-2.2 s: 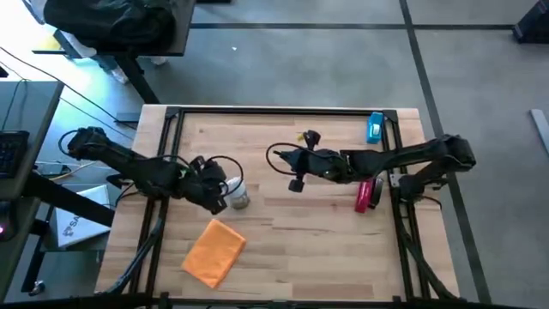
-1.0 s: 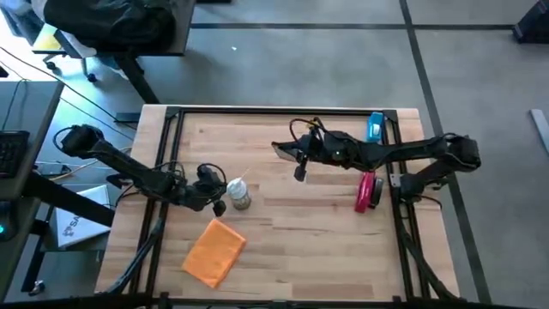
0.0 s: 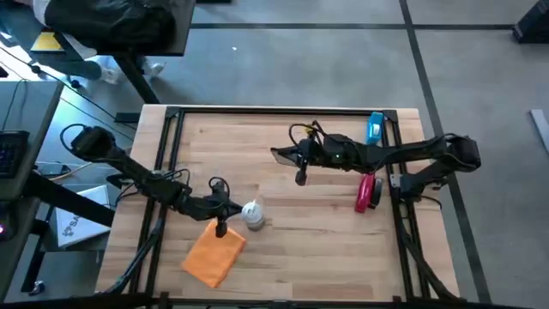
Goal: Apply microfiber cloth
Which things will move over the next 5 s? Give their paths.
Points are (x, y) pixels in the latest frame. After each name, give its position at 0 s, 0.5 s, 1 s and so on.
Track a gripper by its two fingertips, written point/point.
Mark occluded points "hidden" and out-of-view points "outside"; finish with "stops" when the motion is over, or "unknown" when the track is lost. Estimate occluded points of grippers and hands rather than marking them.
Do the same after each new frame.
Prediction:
black smartphone: (285, 157) (281, 155) (275, 151) (271, 154) (266, 156) (260, 157) (259, 158) (259, 158) (258, 157) (256, 160) (256, 167)
left gripper: (244, 210)/(244, 208) (242, 208)/(242, 205) (253, 196)/(253, 193) (259, 201)/(259, 199) stops
right gripper: (274, 152)/(273, 149) (271, 150)/(270, 147) (269, 147)/(268, 143) (263, 149)/(263, 145) (259, 151)/(258, 147) (255, 153)/(254, 149) (254, 154)/(253, 150) (254, 154)/(253, 151) (253, 153)/(252, 150) (251, 156)/(250, 152) (249, 163)/(248, 159)

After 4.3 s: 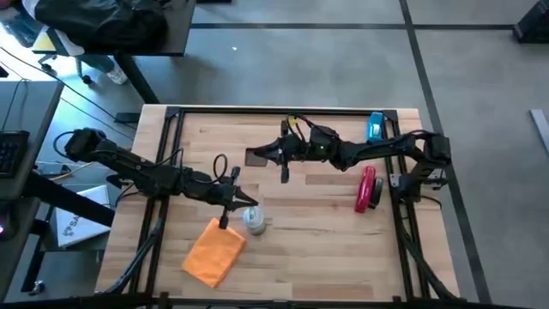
black smartphone: (256, 157) (256, 164) (255, 171) (255, 176) (253, 174) (261, 170) (270, 165) (272, 167) (279, 163) (290, 150) (288, 144)
left gripper: (259, 205)/(259, 203) (259, 205)/(259, 203) (259, 205)/(259, 203) (259, 205)/(259, 202) (259, 202)/(259, 200) (259, 203)/(259, 201) (259, 205)/(259, 202) (259, 205)/(259, 203) (257, 205)/(257, 202) (253, 193)/(253, 190) (249, 165)/(249, 160)
right gripper: (252, 153)/(251, 149) (250, 160)/(249, 156) (248, 167)/(247, 163) (246, 172)/(245, 169) (243, 170)/(242, 167) (250, 165)/(249, 162) (259, 159)/(257, 156) (261, 160)/(259, 156) (265, 154)/(263, 151) (274, 150)/(272, 147) (279, 162)/(276, 160)

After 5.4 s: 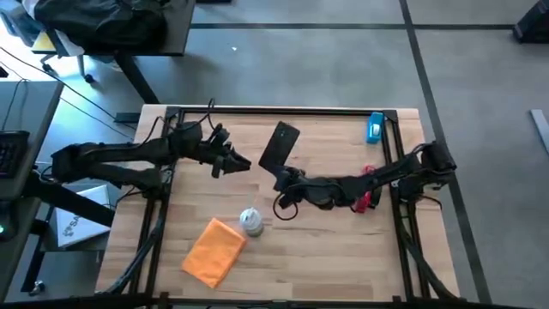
black smartphone: (279, 148) (275, 150) (275, 151) (275, 153) (274, 153) (266, 152) (268, 157) (272, 163) (274, 166) stops
left gripper: (250, 168)/(251, 162) (263, 173)/(263, 168) (265, 175)/(265, 170) (267, 176)/(267, 171) (267, 176)/(267, 172) (261, 173)/(261, 170) (266, 174)/(266, 171) (271, 176)/(271, 172) stops
right gripper: (272, 168)/(269, 166) (269, 173)/(266, 171) (268, 175)/(265, 172) (267, 176)/(264, 173) (267, 177)/(264, 173) (272, 181)/(270, 177) (281, 168)/(282, 158) (286, 160)/(288, 146) (281, 165)/(283, 153) (277, 168)/(278, 159) (274, 164)/(274, 160)

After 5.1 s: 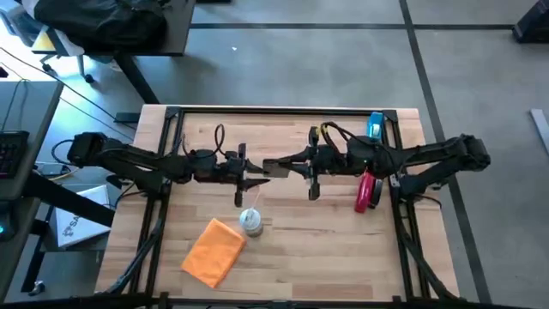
black smartphone: (276, 168) (292, 168) (292, 170) (287, 164) (287, 162) (284, 160) (276, 160) (273, 161) (271, 168) (270, 161) (271, 171)
left gripper: (271, 180)/(270, 173) (256, 209)/(259, 199) (261, 208)/(265, 200) (262, 207)/(265, 203) (260, 210)/(262, 207) stops

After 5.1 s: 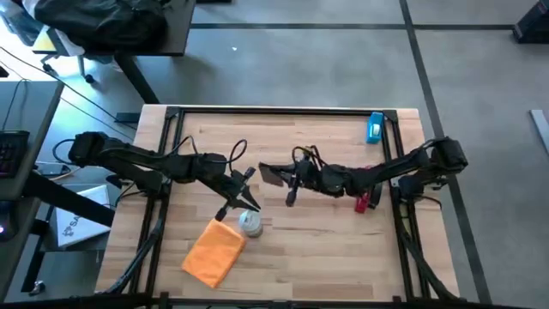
black smartphone: (271, 174) (274, 171) (279, 182) (268, 160) (269, 168) (274, 179) (284, 169) (293, 191) (290, 212) (291, 209) (298, 200)
white-capped spray bottle: (251, 223) (251, 223) (251, 223) (251, 224) (251, 224) (251, 224) (251, 224) (251, 224) (252, 224) (252, 220) (259, 205)
left gripper: (258, 212)/(261, 209) (258, 212)/(261, 209) (258, 212)/(261, 209) (258, 212)/(261, 209) (259, 212)/(261, 209) (253, 213)/(256, 211) (238, 217)/(241, 215) (230, 236)/(232, 234) (241, 245)/(244, 242) (250, 237)/(251, 234) (261, 220)/(262, 216)
right gripper: (266, 169)/(267, 166) (270, 166)/(270, 162) (269, 178)/(268, 175) (265, 155)/(265, 151) (263, 162)/(263, 159) (263, 174)/(262, 171) (273, 166)/(272, 162) (281, 196)/(279, 193) (285, 223)/(283, 220) (288, 221)/(285, 219) (294, 211)/(292, 208)

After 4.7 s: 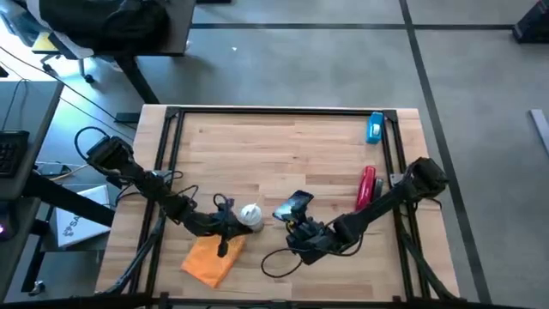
black smartphone: (293, 206) (302, 196) (306, 193) (316, 190) (315, 196) (304, 204) (291, 203) (289, 203) (288, 203) (285, 204) (282, 207)
white-capped spray bottle: (251, 218) (264, 196) (272, 173) (274, 166) stops
left gripper: (252, 233)/(253, 229) (268, 211)/(269, 208) (276, 188)/(276, 185) (269, 178)/(269, 175) (261, 186)/(262, 179) (260, 200)/(262, 188) (270, 210)/(273, 198) (275, 209)/(276, 199) (279, 207)/(280, 200) (278, 206)/(279, 201) (271, 207)/(271, 202)
right gripper: (289, 218)/(287, 215) (298, 206)/(295, 203) (301, 202)/(298, 199) (307, 196)/(305, 193) (302, 197)/(299, 193) (287, 201)/(286, 198) (272, 202)/(272, 199) (270, 202)/(270, 200) (268, 203)/(268, 200) (267, 205)/(267, 200) (266, 209)/(267, 196)

